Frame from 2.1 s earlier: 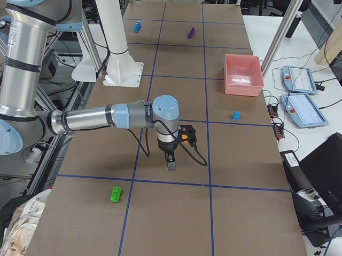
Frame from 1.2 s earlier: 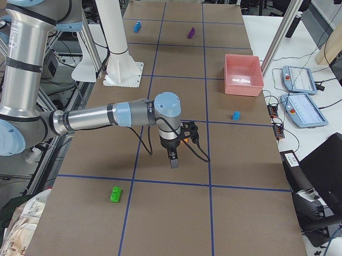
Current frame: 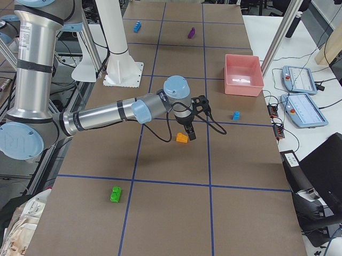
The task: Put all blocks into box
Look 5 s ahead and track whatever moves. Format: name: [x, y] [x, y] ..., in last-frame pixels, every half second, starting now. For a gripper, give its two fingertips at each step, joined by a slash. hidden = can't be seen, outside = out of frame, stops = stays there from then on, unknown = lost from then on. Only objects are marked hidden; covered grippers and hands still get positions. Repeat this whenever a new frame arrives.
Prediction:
orange block: [182, 139] [182, 139] [182, 139] [182, 139] [187, 131] [199, 110] [211, 89] [222, 81] [231, 80] [240, 79] hidden
robot's right gripper: [187, 122]/[193, 138] [182, 120]/[184, 135] [182, 127]/[182, 140] [180, 129]/[180, 142] [181, 134]/[182, 141] [184, 127]/[184, 132] [204, 94]/[205, 98] [227, 71]/[227, 75] [242, 68]/[242, 72] [243, 76]/[243, 79] [242, 75]/[242, 80]

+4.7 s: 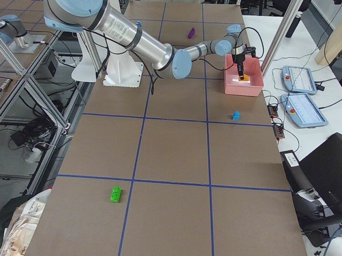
robot's left gripper: outside outside outside outside [190, 5]/[182, 8] [193, 17]/[185, 20] [197, 27]/[189, 29] [196, 31]/[187, 33] [194, 33]/[187, 34] [194, 33]/[187, 34] [191, 33]/[188, 34]
robot's right gripper: [242, 77]/[242, 80] [241, 71]/[241, 78] [237, 62]/[238, 70] [224, 77]/[228, 88] [204, 102]/[210, 115] [185, 126]/[193, 142] [175, 135]/[182, 152] stops

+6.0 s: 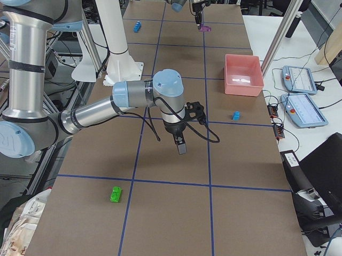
purple block: [205, 29] [219, 38] [232, 50] [237, 56] [236, 61] [234, 68] [233, 70] [233, 70] hidden hidden [233, 70]
robot's left gripper: [199, 30]/[198, 31] [212, 38]/[213, 38] [227, 53]/[228, 54] [231, 57]/[232, 59] [231, 55]/[233, 59] [223, 44]/[222, 49] [211, 29]/[208, 35] [206, 24]/[202, 29] stops
robot's right gripper: [176, 135]/[182, 152] [176, 136]/[181, 154] [176, 137]/[181, 155] [177, 138]/[182, 156] [177, 137]/[183, 155] [190, 129]/[194, 146] [207, 122]/[211, 137] [220, 112]/[223, 124] [232, 105]/[234, 116] [236, 106]/[238, 116] [235, 110]/[236, 119]

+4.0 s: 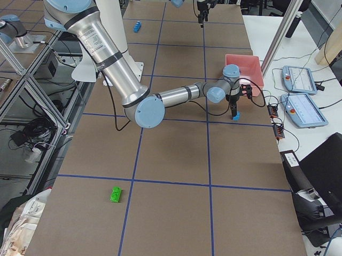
small blue block: [236, 116] [236, 116] [236, 116] [240, 105] [245, 92] [243, 79] [240, 71] hidden hidden hidden hidden
robot's left gripper: [206, 23]/[202, 29] [206, 23]/[202, 29] [206, 23]/[202, 29] [206, 23]/[202, 29] [205, 23]/[202, 29] [205, 23]/[201, 29] [205, 23]/[201, 29] [205, 24]/[201, 29] [199, 20]/[195, 26] [188, 11]/[183, 16] [181, 15]/[176, 20]
robot's right gripper: [232, 105]/[234, 116] [237, 107]/[238, 116] [235, 110]/[236, 119] [235, 113]/[236, 117] [244, 94]/[243, 99] [245, 71]/[244, 75] [238, 72]/[237, 75] [236, 67]/[234, 76] [231, 63]/[231, 72] [218, 81]/[220, 92] [200, 100]/[202, 114]

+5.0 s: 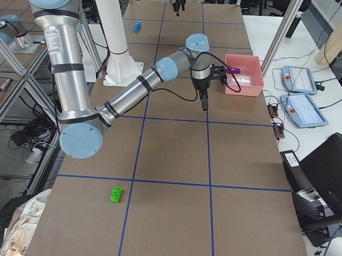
long blue block: [137, 26] [137, 26] [137, 26] [137, 26] [137, 26] [137, 26] [136, 27] [135, 27] [135, 28] [141, 34] [147, 39]
robot's left gripper: [181, 15]/[176, 20] [167, 23]/[160, 27] [156, 24]/[148, 26] [147, 23]/[139, 25] [142, 25]/[133, 27] [141, 26]/[132, 28] [139, 27]/[131, 29] [136, 29]/[133, 30] [135, 30]/[132, 31] [138, 37]/[136, 38] [148, 42]/[147, 43]
robot's right gripper: [200, 100]/[202, 113] [182, 119]/[184, 135] [174, 127]/[176, 144] stops

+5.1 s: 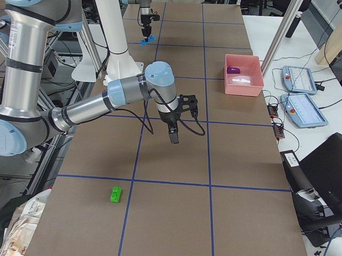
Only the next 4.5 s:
long blue block: [148, 41] [162, 44] [176, 46] [191, 49] [207, 50] [224, 51] [240, 52] [241, 68] [241, 81] [241, 81]
robot's left gripper: [152, 43]/[150, 43] [166, 45]/[165, 45] [182, 48]/[180, 48] [194, 52]/[193, 53] [216, 57]/[216, 59] [236, 52]/[236, 55] [241, 52]/[242, 55] [237, 57]/[239, 63] [235, 54]/[236, 62] [223, 41]/[220, 50]
robot's right gripper: [176, 125]/[177, 142] [176, 125]/[177, 142] [176, 125]/[177, 142] [176, 127]/[177, 144] [173, 133]/[173, 150] [160, 142]/[160, 159] [152, 146]/[152, 164] [150, 146]/[150, 164] [149, 146]/[149, 164] [136, 152]/[136, 170]

